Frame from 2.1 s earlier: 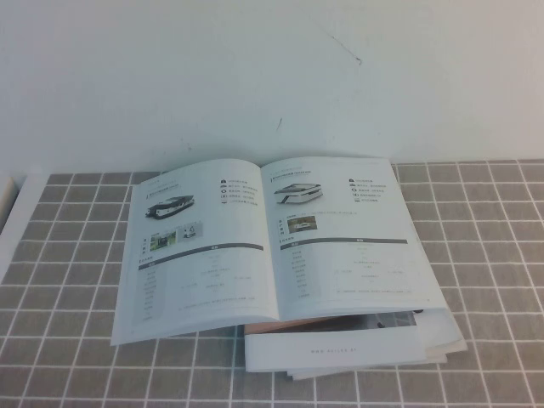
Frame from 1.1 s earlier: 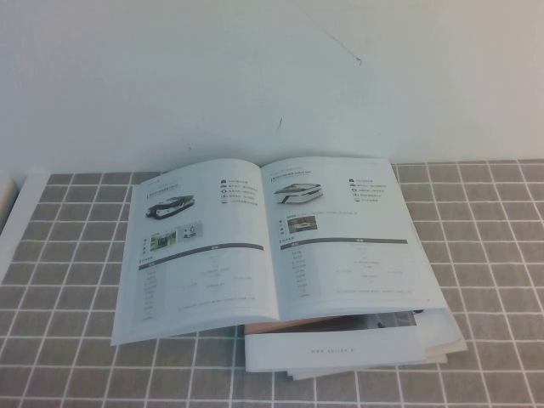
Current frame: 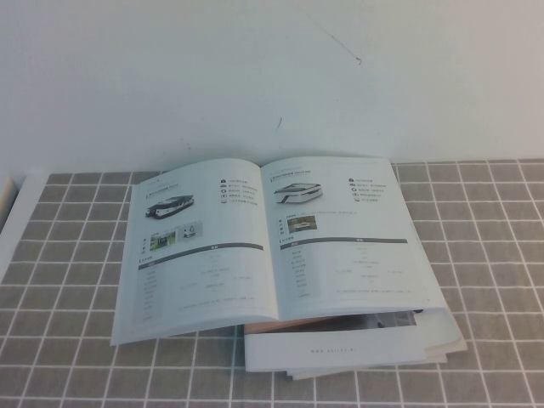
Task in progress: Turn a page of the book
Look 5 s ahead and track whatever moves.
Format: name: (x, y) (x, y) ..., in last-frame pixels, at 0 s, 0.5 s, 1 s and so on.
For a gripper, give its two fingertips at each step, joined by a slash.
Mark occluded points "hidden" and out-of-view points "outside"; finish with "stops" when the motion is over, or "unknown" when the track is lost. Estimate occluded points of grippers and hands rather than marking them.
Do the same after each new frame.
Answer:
printed book page: (344, 235) (344, 235) (344, 235) (344, 235) (344, 235) (344, 233) (343, 233) (337, 226) (325, 210) (320, 195) (320, 191)
robot's left gripper: outside outside (0, 238)/(0, 238) (176, 202)/(176, 202) (217, 204)/(217, 204) (199, 248)/(199, 248) (200, 249)/(200, 249) (201, 248)/(201, 248) (202, 248)/(202, 248) (202, 245)/(202, 245) (266, 206)/(266, 206)
robot's right gripper: outside outside outside (480, 217)/(480, 217) (415, 209)/(418, 208) (389, 208)/(412, 200) (387, 240)/(411, 238) (378, 245)/(401, 244) (352, 196)/(369, 198) (333, 142)/(345, 149) (333, 139)/(344, 147)

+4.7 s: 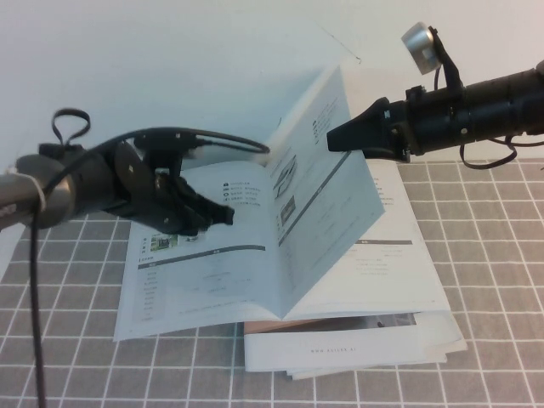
printed book page: (320, 191) (320, 191) (320, 190) (316, 188) (313, 186) (317, 188) (319, 197) (319, 207) (318, 204) (313, 200) (272, 212)
robot's left gripper: (203, 221)/(203, 221) (311, 236)/(311, 236) (410, 272)/(410, 272) (420, 269)/(420, 269) (403, 249)/(403, 249) (391, 248)/(391, 248) (366, 242)/(366, 242) (329, 230)/(329, 230) (328, 231)/(328, 231) (309, 231)/(309, 231) (273, 238)/(273, 238)
robot's right gripper: (332, 141)/(344, 148) (332, 139)/(344, 147) (332, 139)/(344, 147) (330, 130)/(341, 139) (329, 130)/(339, 139) (328, 123)/(336, 131) (327, 108)/(334, 115) (330, 122)/(337, 127) (384, 213)/(385, 213) (376, 270)/(376, 270) (380, 272)/(380, 272)

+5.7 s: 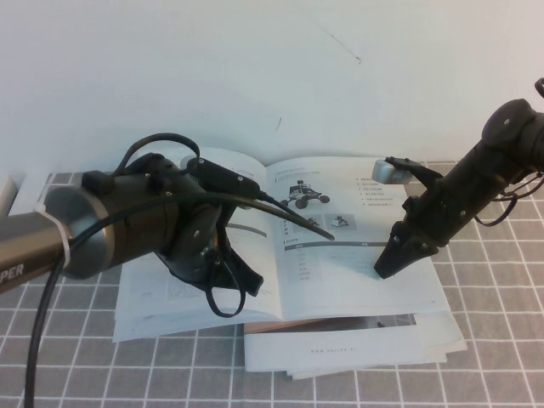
robot's left gripper: (209, 270)/(209, 270) (195, 302)/(195, 302) (188, 223)/(188, 223) (17, 151)/(17, 151) outside (73, 327)/(73, 327) (73, 324)/(73, 324) (73, 324)/(73, 324) (3, 315)/(3, 315) outside outside
robot's right gripper: (381, 273)/(381, 273) (374, 278)/(374, 278) (380, 220)/(380, 220) outside outside outside outside stops

